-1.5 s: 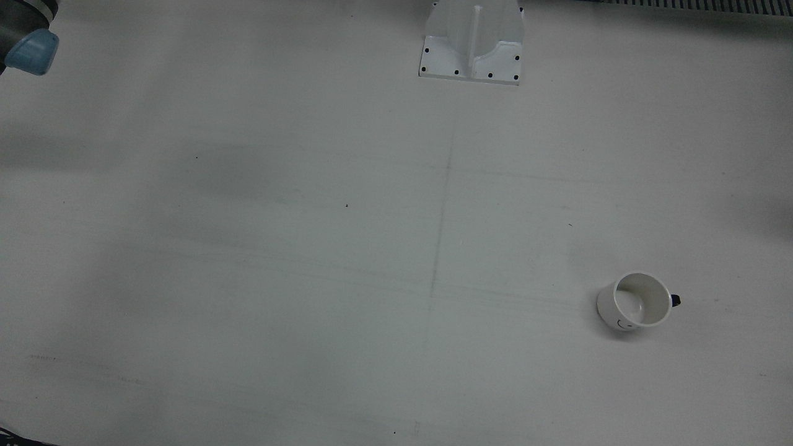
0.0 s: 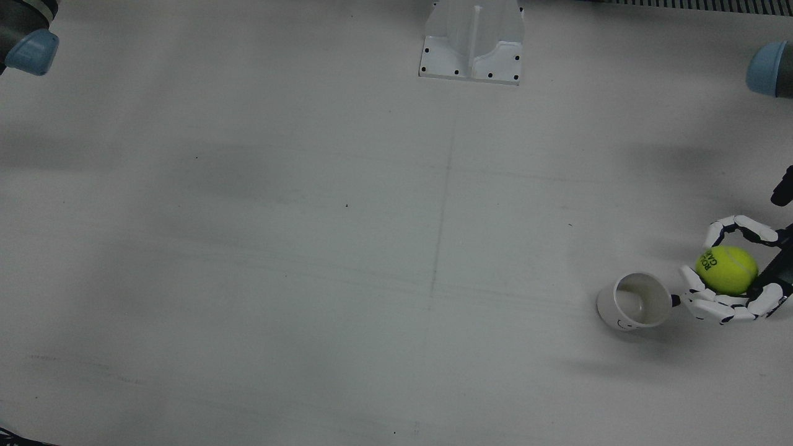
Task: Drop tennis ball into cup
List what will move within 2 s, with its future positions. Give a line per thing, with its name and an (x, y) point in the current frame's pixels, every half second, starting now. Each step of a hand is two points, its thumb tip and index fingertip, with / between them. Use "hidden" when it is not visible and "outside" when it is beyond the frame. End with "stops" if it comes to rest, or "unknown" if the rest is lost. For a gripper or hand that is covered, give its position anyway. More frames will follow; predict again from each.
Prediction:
yellow tennis ball: (727, 271) (705, 269) (682, 271) (651, 292) (629, 307)
white five-fingered robot hand: (710, 244)/(685, 269) (686, 245)/(665, 267) (674, 248)/(655, 272) (725, 264)/(701, 311) (760, 275)/(734, 338)

